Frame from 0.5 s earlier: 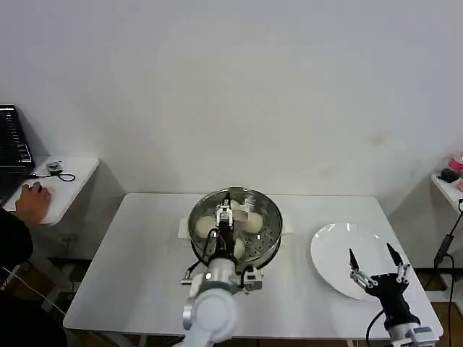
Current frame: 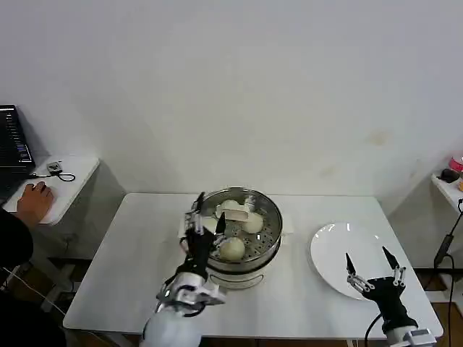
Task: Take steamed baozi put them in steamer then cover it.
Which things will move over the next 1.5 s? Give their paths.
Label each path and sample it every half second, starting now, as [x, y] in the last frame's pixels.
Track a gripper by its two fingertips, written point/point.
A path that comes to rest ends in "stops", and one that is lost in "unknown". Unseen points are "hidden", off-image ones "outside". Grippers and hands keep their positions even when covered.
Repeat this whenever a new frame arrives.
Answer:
robot's left gripper: [214, 195]/[230, 213] [155, 215]/[187, 222] [133, 240]/[165, 241] [132, 252]/[164, 252]
robot's right gripper: [350, 249]/[382, 244] [345, 255]/[376, 249] [337, 259]/[366, 252] [331, 264]/[359, 257]

